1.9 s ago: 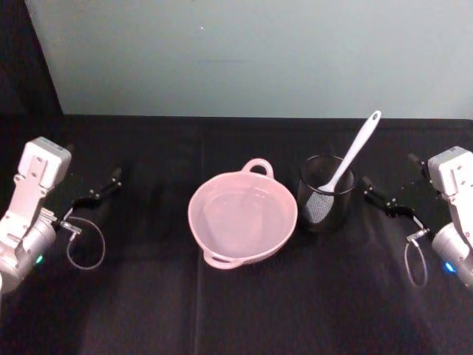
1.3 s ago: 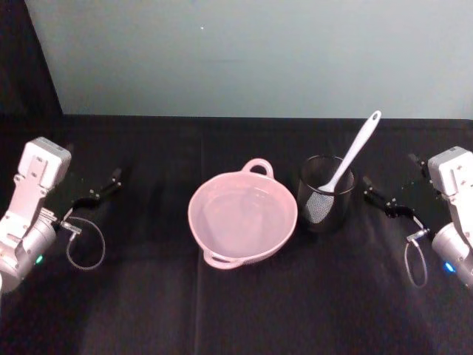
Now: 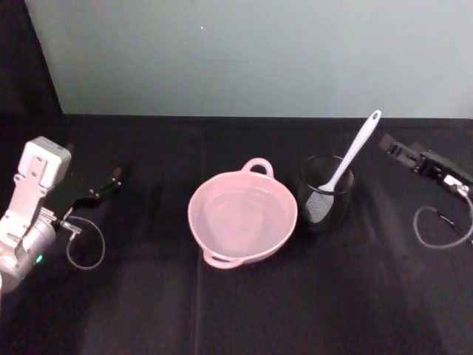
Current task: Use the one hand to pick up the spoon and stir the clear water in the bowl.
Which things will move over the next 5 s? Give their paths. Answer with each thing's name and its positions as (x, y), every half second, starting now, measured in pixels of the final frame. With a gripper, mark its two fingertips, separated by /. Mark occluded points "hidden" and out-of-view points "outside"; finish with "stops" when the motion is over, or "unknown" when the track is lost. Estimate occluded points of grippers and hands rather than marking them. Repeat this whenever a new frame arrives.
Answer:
white spatula spoon: (342, 171) (342, 171) (342, 171) (342, 171) (342, 171) (343, 169) (358, 132) (336, 101) (287, 132) (252, 173) (234, 189)
robot's right gripper: (384, 143)/(413, 147) (358, 138)/(383, 146) (343, 134)/(370, 140) (345, 134)/(368, 139) (352, 136)/(362, 138) (357, 137)/(361, 138) (372, 105)/(376, 104) (361, 48)/(366, 45) (277, 108)/(281, 104) (258, 158)/(262, 153) (224, 166)/(227, 162)

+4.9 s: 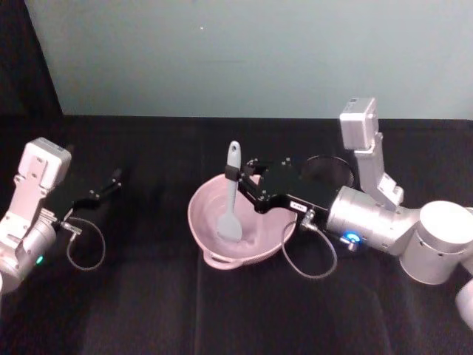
white spatula spoon: (231, 195) (246, 166) (276, 177) (244, 206) (250, 201) (256, 196) (239, 207) (217, 179) (266, 160) (242, 192) (235, 202)
robot's right gripper: (228, 172)/(232, 168) (239, 142)/(244, 138) (271, 153)/(275, 148) (242, 183)/(246, 178) (222, 149)/(227, 145) (262, 141)/(267, 137) (233, 185)/(237, 181) (211, 156)/(215, 152) (257, 136)/(262, 132) (250, 173)/(254, 169) (211, 162)/(215, 158)

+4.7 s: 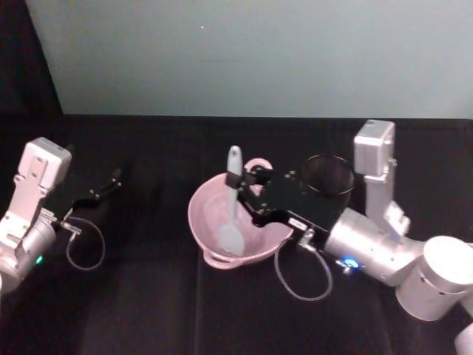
white spatula spoon: (233, 205) (236, 200) (240, 196) (244, 191) (254, 184) (263, 177) (243, 180) (216, 184) (218, 193) (219, 202) (223, 184)
robot's right gripper: (231, 178)/(235, 174) (221, 141)/(226, 137) (262, 139)/(266, 135) (229, 167)/(233, 163) (220, 143)/(225, 139) (259, 144)/(264, 140) (229, 181)/(234, 176) (208, 162)/(212, 157) (245, 154)/(249, 149) (227, 187)/(231, 182) (213, 158)/(218, 155)

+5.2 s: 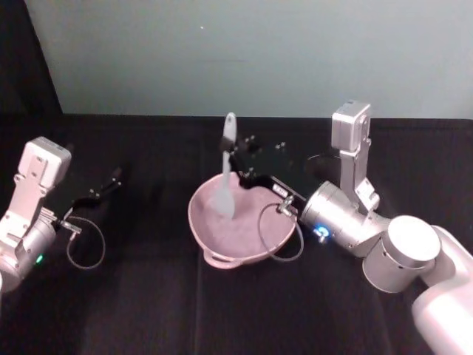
white spatula spoon: (225, 169) (266, 160) (240, 179) (227, 192) (233, 194) (240, 197) (228, 179) (253, 157) (248, 182) (230, 196) (221, 187)
robot's right gripper: (225, 140)/(229, 137) (262, 135)/(267, 131) (239, 165)/(244, 161) (221, 147)/(226, 143) (259, 134)/(264, 130) (246, 167)/(250, 163) (219, 153)/(224, 149) (251, 126)/(256, 123) (261, 158)/(265, 154) (216, 183)/(221, 178) (224, 142)/(229, 139)

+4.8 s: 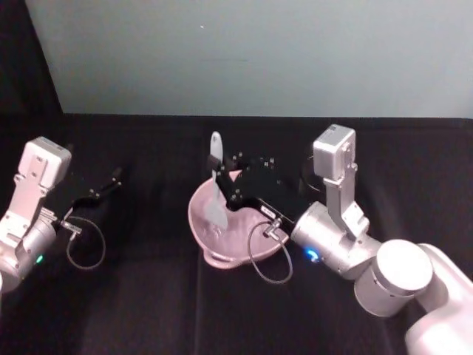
white spatula spoon: (216, 185) (229, 190) (243, 195) (225, 181) (250, 168) (262, 177) (241, 186) (247, 162) (271, 152) (309, 116) (329, 122)
robot's right gripper: (210, 159)/(215, 155) (252, 134)/(257, 130) (254, 161)/(259, 158) (217, 157)/(222, 153) (252, 126)/(257, 123) (271, 152)/(276, 148) (226, 164)/(230, 160) (246, 133)/(251, 129) (273, 121)/(278, 118) (322, 78)/(327, 77) (366, 70)/(370, 70)

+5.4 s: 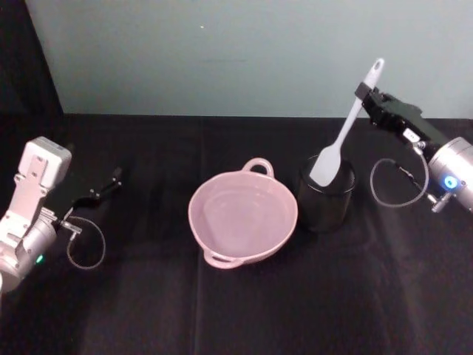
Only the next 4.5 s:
white spatula spoon: (345, 127) (341, 139) (337, 151) (333, 163) (333, 164) (335, 165) stops
robot's right gripper: (359, 91)/(363, 91) (348, 113)/(352, 112) (343, 125)/(347, 125) (343, 128)/(347, 128) (336, 126)/(351, 126) (331, 128)/(360, 127) (344, 136)/(383, 124) (387, 145)/(433, 127) (420, 158)/(468, 145) (418, 159)/(466, 146)

